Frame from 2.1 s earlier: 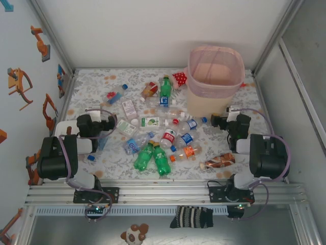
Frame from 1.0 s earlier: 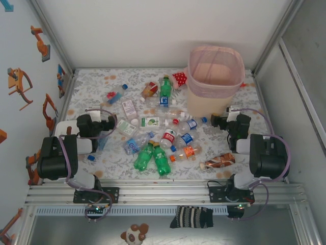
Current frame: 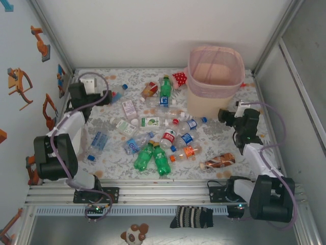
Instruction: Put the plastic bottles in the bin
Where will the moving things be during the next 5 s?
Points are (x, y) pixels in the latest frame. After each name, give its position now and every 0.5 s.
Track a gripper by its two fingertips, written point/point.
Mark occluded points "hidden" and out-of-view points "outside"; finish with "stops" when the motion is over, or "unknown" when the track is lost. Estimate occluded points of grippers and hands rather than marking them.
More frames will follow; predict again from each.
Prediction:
clear bottle with blue cap and red-blue label: (116, 94) (116, 94) (116, 94) (116, 94) (115, 94) (113, 85) (117, 75) (134, 78) (152, 82) (170, 79) (186, 64)
robot's left gripper: (91, 91)/(108, 91) (100, 89)/(114, 91) (107, 92)/(119, 96) (107, 95)/(118, 99) (109, 98)/(117, 101) (106, 91)/(113, 93) (114, 76)/(120, 78) (142, 78)/(145, 85) (160, 92)/(160, 101) (162, 92)/(162, 103) (153, 85)/(157, 104)
robot's right gripper: (223, 110)/(238, 112) (224, 112)/(238, 117) (226, 118)/(240, 123) (227, 116)/(241, 122) (228, 112)/(242, 118) (229, 103)/(243, 107) (216, 93)/(226, 91) (186, 88)/(191, 78) (166, 91)/(167, 75) (164, 90)/(163, 80) (171, 81)/(174, 72)

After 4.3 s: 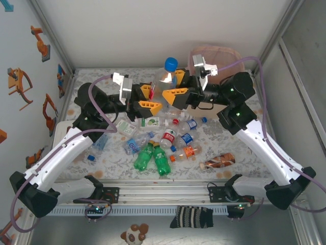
clear bottle with blue cap and red-blue label: (163, 85) (180, 70) (196, 56) (205, 53) (201, 64) hidden hidden hidden hidden hidden hidden
robot's left gripper: (162, 93)/(161, 103) (160, 87)/(161, 105) (138, 81)/(149, 92) (123, 90)/(138, 93) (122, 96)/(137, 97) (120, 101)/(136, 101) (121, 107)/(136, 109) (116, 112)/(132, 113) (106, 120)/(121, 122) (93, 129)/(108, 133) (96, 134)/(108, 137)
robot's right gripper: (164, 92)/(163, 79) (166, 88)/(165, 79) (185, 61)/(193, 56) (203, 49)/(211, 49) (196, 66)/(203, 67) (192, 85)/(199, 86) (190, 89)/(201, 90) (194, 79)/(205, 80) (202, 70)/(215, 70) (208, 67)/(222, 67) (207, 71)/(220, 72)

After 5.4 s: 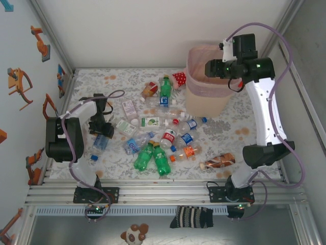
clear bottle with blue cap and blue label: (100, 144) (109, 122) (130, 111) (146, 103) (150, 103) (153, 101) (155, 98) (190, 62) (209, 59) hidden hidden
robot's left gripper: (98, 134)/(108, 136) (106, 109)/(115, 110) (124, 84)/(129, 88) (146, 91)/(146, 100) (149, 90)/(149, 100) (151, 89)/(150, 100) (146, 83)/(149, 100) (117, 81)/(133, 95) (111, 84)/(127, 92) (112, 87)/(128, 93) (115, 91)/(131, 96)
robot's right gripper: (208, 70)/(221, 71) (204, 76)/(215, 76) (182, 81)/(189, 76) (160, 101)/(163, 87) (153, 113)/(154, 98) (153, 113)/(153, 102) (154, 109)/(155, 100) (188, 63)/(195, 59) (209, 55)/(217, 56) (204, 77)/(211, 78) (198, 88)/(206, 90)

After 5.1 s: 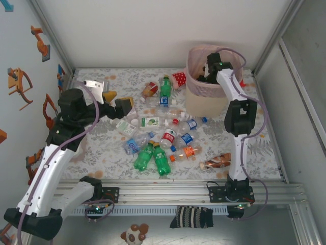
clear bottle with white cap and pale green label: (125, 127) (125, 127) (125, 127) (125, 127) (125, 127) (125, 127) (124, 127) (122, 122) (120, 108) (138, 103) (153, 99)
robot's left gripper: (115, 91)/(131, 96) (119, 97)/(135, 101) (114, 100)/(131, 100) (112, 113)/(127, 106) (114, 123)/(126, 112) (115, 128)/(124, 116) (117, 128)/(124, 118) (112, 121)/(119, 112) (109, 94)/(117, 87) (137, 82)/(141, 87) (156, 86)/(154, 100)
robot's right gripper: (197, 89)/(206, 91) (196, 87)/(208, 90) (201, 76)/(213, 78) (208, 69)/(222, 71) (213, 72)/(227, 75) (213, 72)/(228, 75) (215, 73)/(229, 75) (217, 74)/(230, 76) (207, 71)/(218, 71) (181, 80)/(188, 73) (165, 104)/(165, 87)

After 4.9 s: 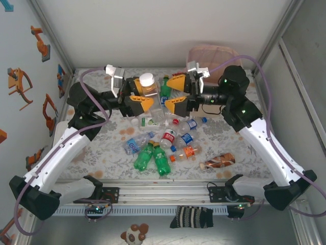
clear bottle with white cap and pale green label: (153, 100) (155, 96) (157, 93) (159, 90) (205, 50) (215, 61) (215, 73) hidden hidden hidden (209, 88)
robot's left gripper: (154, 86)/(153, 99) (160, 86)/(158, 99) (159, 86)/(157, 100) (150, 83)/(152, 101) (145, 88)/(152, 103) (142, 89)/(150, 104) (142, 91)/(150, 104) (142, 91)/(150, 104) (140, 91)/(150, 101) (139, 92)/(150, 100) (130, 94)/(143, 96)
robot's right gripper: (166, 102)/(167, 85) (159, 112)/(158, 95) (158, 110)/(158, 98) (160, 101)/(163, 90) (197, 58)/(209, 57) (213, 64)/(226, 64) (210, 81)/(222, 81) (208, 91)/(219, 92) (206, 94)/(219, 94) (209, 85)/(224, 85) (215, 73)/(231, 74)

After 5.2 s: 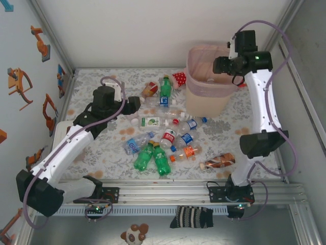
clear square bottle with white cap and pinkish label: (130, 112) (130, 112) (130, 112) (130, 112) (131, 107) (133, 97) (134, 86) (151, 87) (155, 89) (157, 90) (157, 91)
robot's left gripper: (123, 98)/(137, 97) (118, 103)/(133, 98) (121, 110)/(137, 105) (124, 115)/(138, 109) (126, 115)/(137, 111) (123, 107)/(133, 102) (132, 89)/(141, 88) (154, 87)/(157, 96) (160, 89)/(160, 103) (161, 91)/(160, 105) (162, 92)/(161, 106)
robot's right gripper: (218, 68)/(234, 70) (225, 71)/(242, 73) (225, 77)/(242, 79) (225, 77)/(242, 79) (226, 78)/(243, 80) (219, 75)/(235, 77) (209, 69)/(221, 69) (190, 72)/(198, 66) (168, 85)/(173, 72) (161, 96)/(162, 79) (158, 97)/(158, 82)

